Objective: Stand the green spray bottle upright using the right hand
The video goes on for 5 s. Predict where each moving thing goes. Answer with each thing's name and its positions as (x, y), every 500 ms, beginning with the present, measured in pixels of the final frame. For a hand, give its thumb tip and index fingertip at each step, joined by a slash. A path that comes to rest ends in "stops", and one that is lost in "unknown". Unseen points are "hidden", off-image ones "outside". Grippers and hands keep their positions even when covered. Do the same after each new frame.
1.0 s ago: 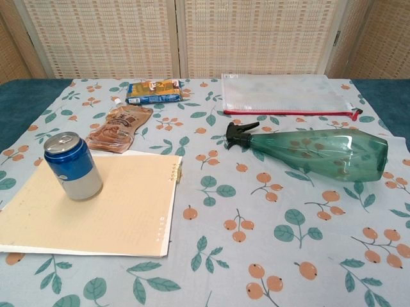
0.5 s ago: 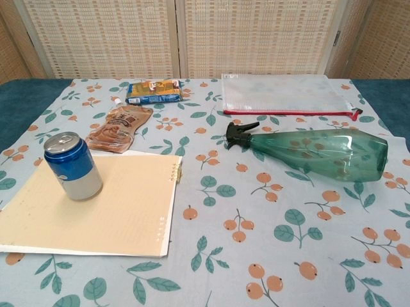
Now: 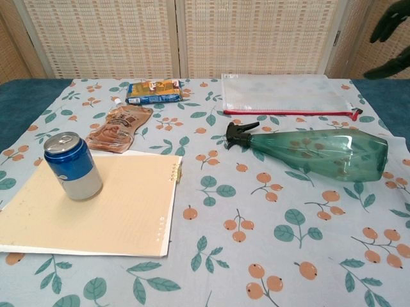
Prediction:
green spray bottle: (319, 151) (319, 151) (319, 151) (319, 150) (319, 149) (319, 152) (315, 145) (277, 112) (253, 90) (272, 97) (270, 109)
right robot hand: (365, 75)/(372, 42) (281, 113)/(295, 86) (272, 144)/(286, 111) (272, 155)/(282, 123) (277, 157)/(284, 130) (279, 157)/(285, 132) (268, 147)/(281, 124) (234, 109)/(255, 83) (226, 75)/(250, 53) (258, 76)/(282, 58) (253, 93)/(275, 72)

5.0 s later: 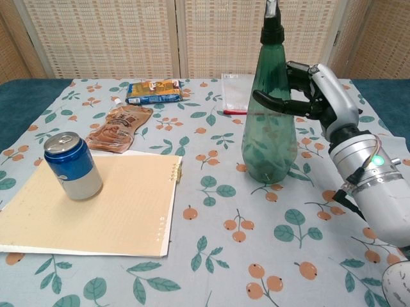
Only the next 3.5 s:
green spray bottle: (270, 109) (274, 113) (276, 113) (285, 112) (286, 111) (291, 109) stops
right robot hand: (253, 93)/(275, 72) (256, 103)/(280, 76) (256, 108)/(278, 72) (261, 114)/(276, 58) (272, 114)/(295, 47) (294, 142)/(305, 75) (330, 169)/(323, 103) outside

